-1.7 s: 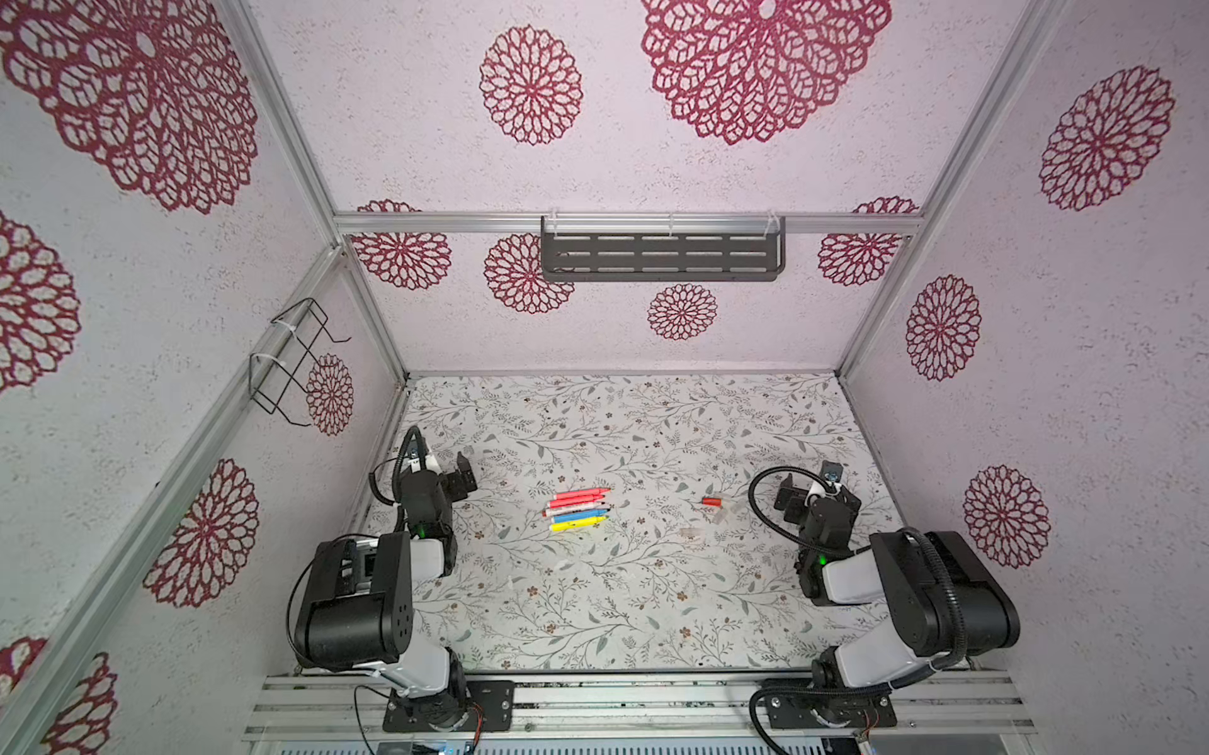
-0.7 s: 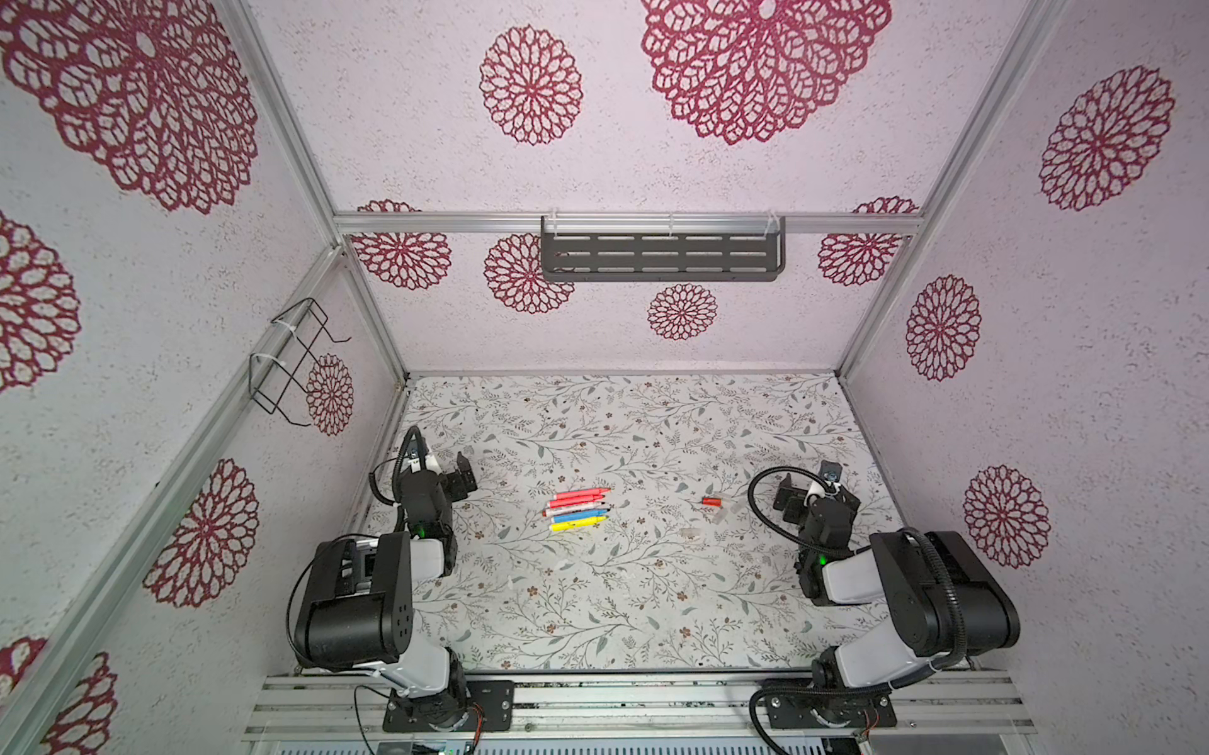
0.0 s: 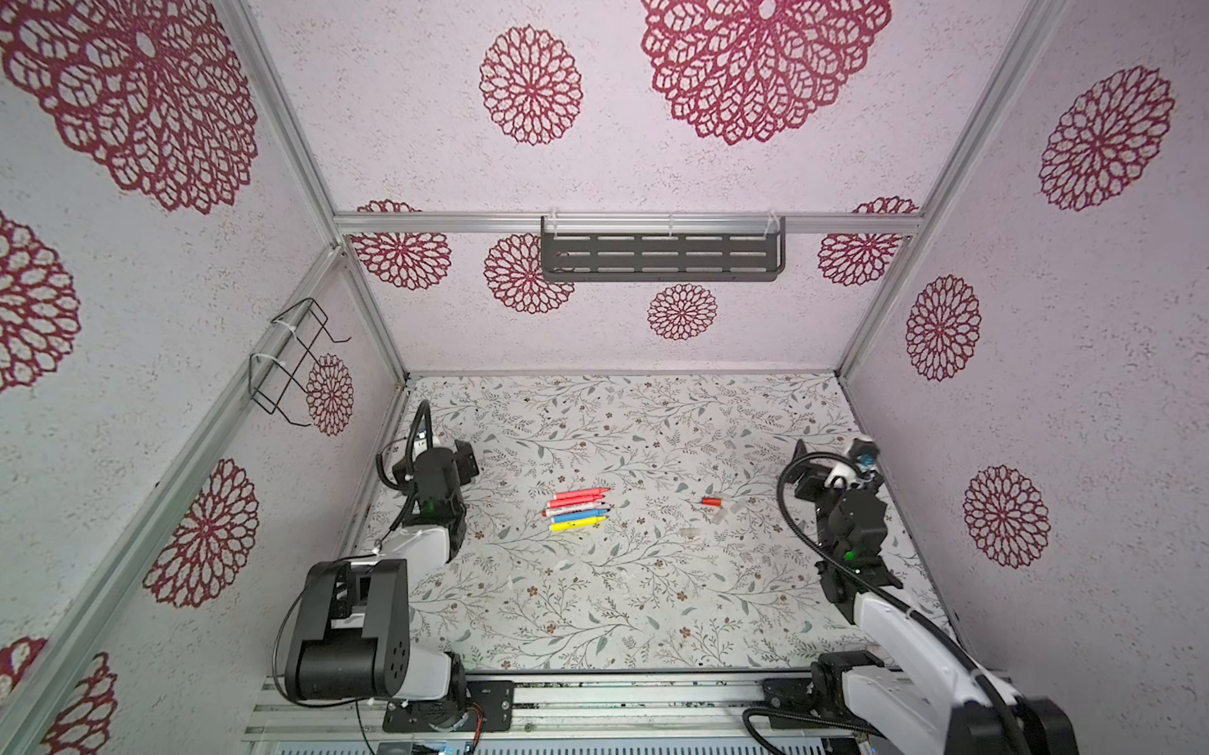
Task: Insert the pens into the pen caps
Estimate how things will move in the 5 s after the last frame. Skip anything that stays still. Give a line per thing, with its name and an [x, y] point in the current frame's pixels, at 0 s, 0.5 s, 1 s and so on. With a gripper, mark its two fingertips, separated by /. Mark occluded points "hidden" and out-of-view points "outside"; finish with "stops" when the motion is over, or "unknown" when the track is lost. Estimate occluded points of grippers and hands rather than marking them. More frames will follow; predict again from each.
robot's left gripper: [407, 458]/[455, 443] [445, 435]/[498, 421] [489, 513]/[536, 503] [504, 523]/[550, 514] [515, 515]/[557, 507] [534, 513]/[569, 510] [557, 513]/[586, 517] [561, 513]/[588, 518] stops
robot's right gripper: [803, 441]/[856, 455] [762, 455]/[802, 468] [714, 485]/[760, 493] [714, 508]/[763, 515] [712, 517]/[759, 523] [709, 523]/[751, 529] [692, 519]/[731, 523] [679, 518]/[717, 516] stops

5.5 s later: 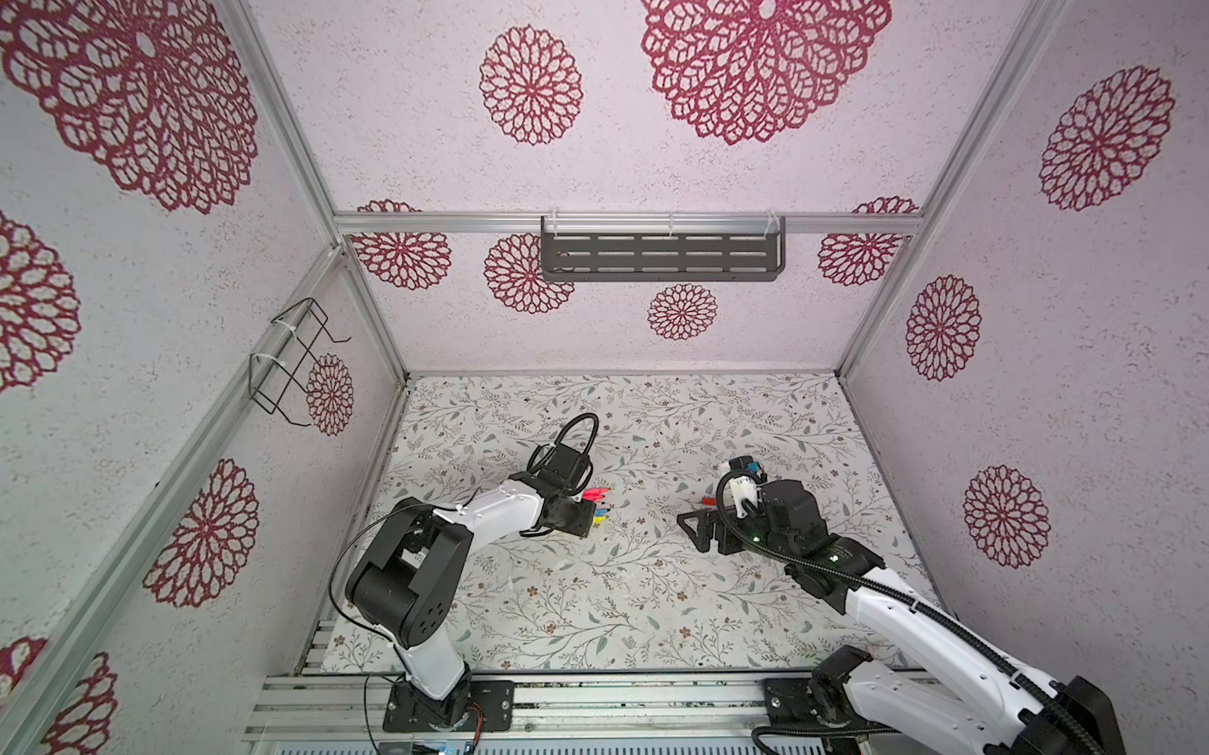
yellow pen: [578, 525] [578, 525] [581, 532] [582, 538] hidden hidden [631, 542] [644, 547] stops
robot's left gripper: [570, 518]/[591, 524] [570, 522]/[591, 528] [575, 525]/[596, 533] [579, 539]/[597, 547] [585, 554]/[598, 559] [590, 562]/[597, 565] [623, 558]/[629, 561] [638, 559]/[645, 562] [642, 559]/[649, 562] [637, 551]/[654, 559] [638, 550]/[651, 556]
robot's right gripper: [678, 520]/[715, 514] [679, 523]/[715, 516] [679, 523]/[716, 517] [686, 520]/[722, 514] [693, 519]/[728, 514] [695, 519]/[731, 516] [668, 536]/[689, 536] [649, 528]/[664, 529] [643, 527]/[652, 527] stops

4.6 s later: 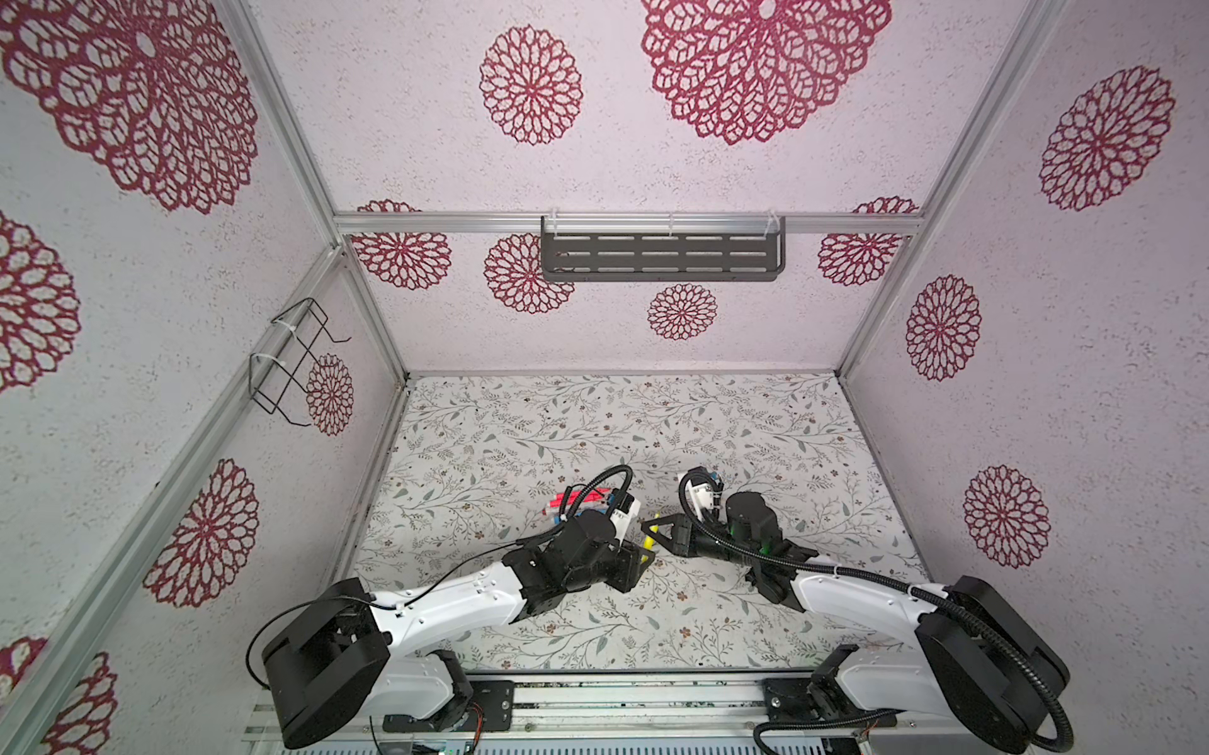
yellow pen: [646, 547] [647, 544] [643, 537] [628, 528] [611, 527] [603, 534] [600, 534] [598, 535] stops
robot's left gripper: [637, 550]/[653, 557] [640, 551]/[649, 555] [641, 547]/[648, 550] [619, 541]/[626, 544] [607, 542]/[613, 545] [600, 546]/[606, 547] [597, 548]/[603, 550] stops
robot's right gripper: [642, 527]/[645, 528] [641, 524]/[645, 524] [641, 525]/[648, 525] [685, 499]/[710, 507] [699, 518]/[730, 529] [674, 518]/[700, 523] [669, 527]/[692, 531] [665, 537]/[688, 539] [661, 527]/[689, 529] [645, 528]/[672, 527] [632, 542]/[655, 540]

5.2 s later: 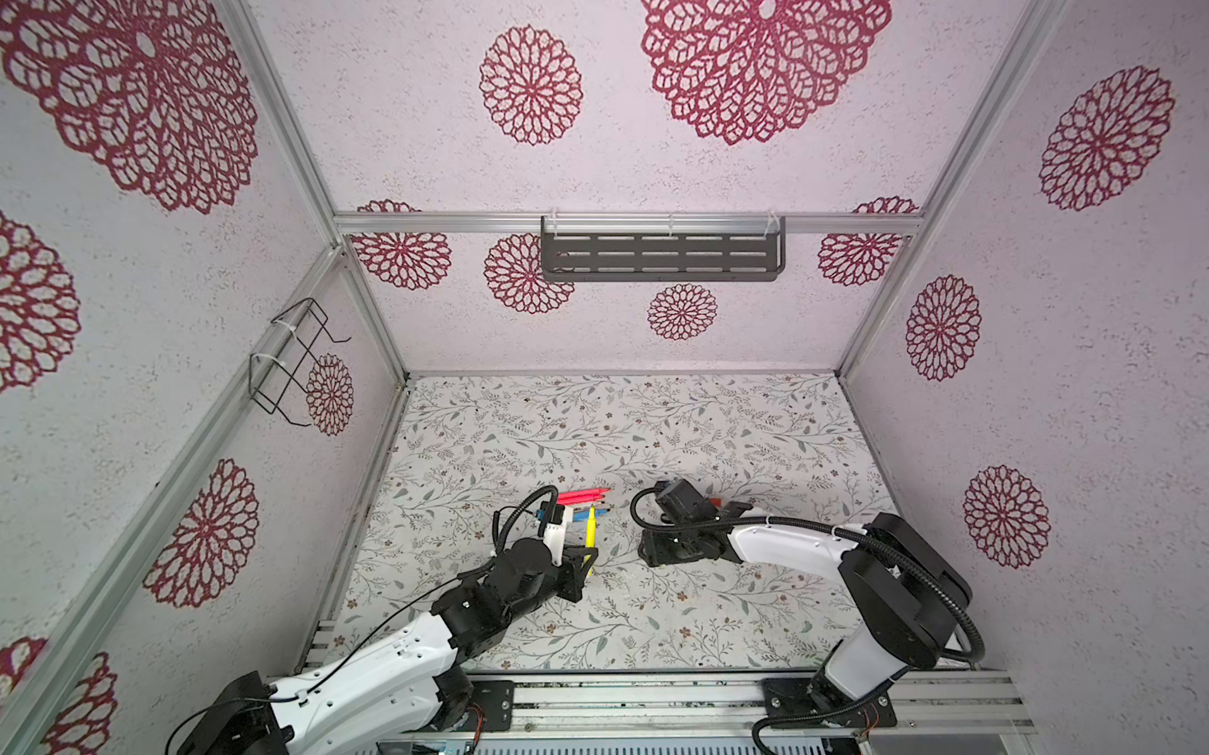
robot's right gripper: [640, 552]/[665, 549] [638, 526]/[664, 524] [642, 534]/[668, 533] [650, 544]/[675, 543] [647, 529]/[674, 528] [650, 535]/[676, 534] [657, 544]/[684, 543] [667, 526]/[692, 526] [678, 535]/[699, 535] [682, 536]/[691, 536] [666, 521]/[672, 521]

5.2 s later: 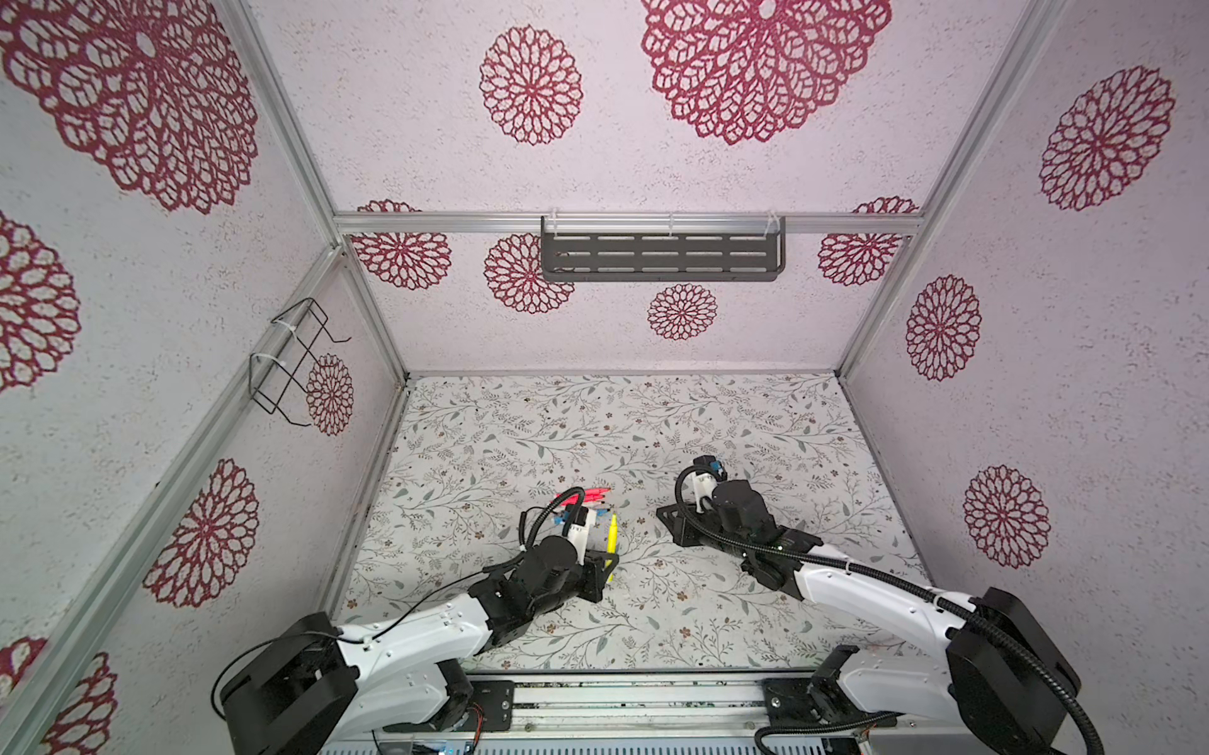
yellow pen: [610, 544] [630, 542] stops
clear pen cap: hidden [656, 495] [653, 493] [649, 489] [645, 489] [642, 491] [640, 497] stops
robot's left gripper: [610, 558]/[617, 559] [637, 552]/[643, 554] [639, 553]/[645, 555] [641, 554]/[647, 556] [642, 555]/[648, 557] [640, 554]/[647, 556] [640, 552]/[646, 554] stops
robot's right gripper: [658, 512]/[664, 512] [656, 497]/[661, 498] [658, 489]/[662, 490] [652, 486]/[655, 486] [646, 486]/[649, 487] [644, 489]/[647, 489] [639, 500]/[642, 500] [635, 503]/[636, 501] [634, 528]/[639, 516] [647, 480]/[661, 468] [633, 489]/[644, 482]

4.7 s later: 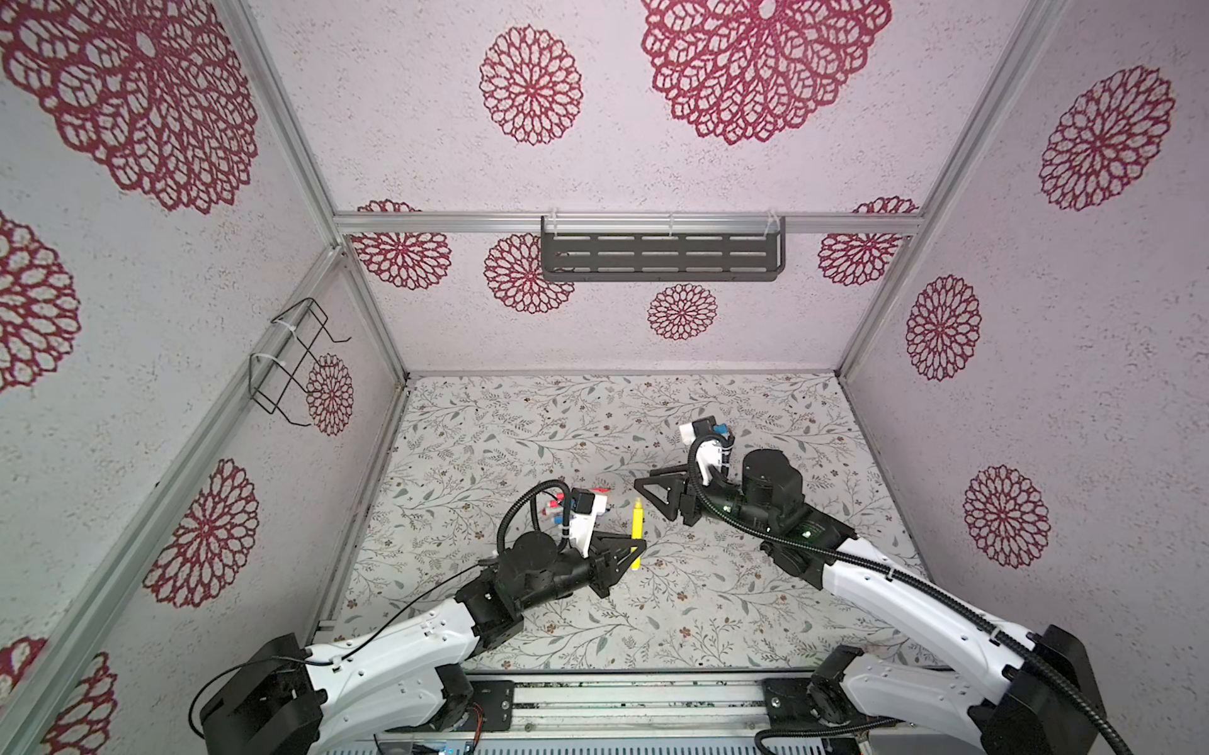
yellow pen: [637, 534] [638, 537] [637, 539] [635, 546] [630, 554] [630, 555] [622, 524] [616, 507] [621, 517] stops
clear pen cap: [637, 500] [638, 503] [638, 506] [637, 512] [635, 518] [633, 519] [620, 493] [612, 479] [619, 488] stops
robot's left gripper: [640, 542]/[645, 545] [641, 543]/[646, 546] [639, 541]/[644, 545] [637, 548]/[641, 551] [632, 555]/[636, 558] [634, 556]/[636, 559] [621, 498]/[625, 500] [619, 515]/[624, 518] [628, 530]/[633, 533] [627, 525]/[632, 528] [631, 519]/[636, 522]
robot's right gripper: [636, 483]/[650, 474] [632, 491]/[640, 485] [629, 499]/[632, 496] [629, 508]/[633, 506] [627, 515]/[631, 514] [624, 518]/[628, 516] [634, 558]/[653, 542] [648, 534]/[671, 516] [615, 489]/[637, 478] [612, 499]/[623, 493] [614, 504]/[620, 500]

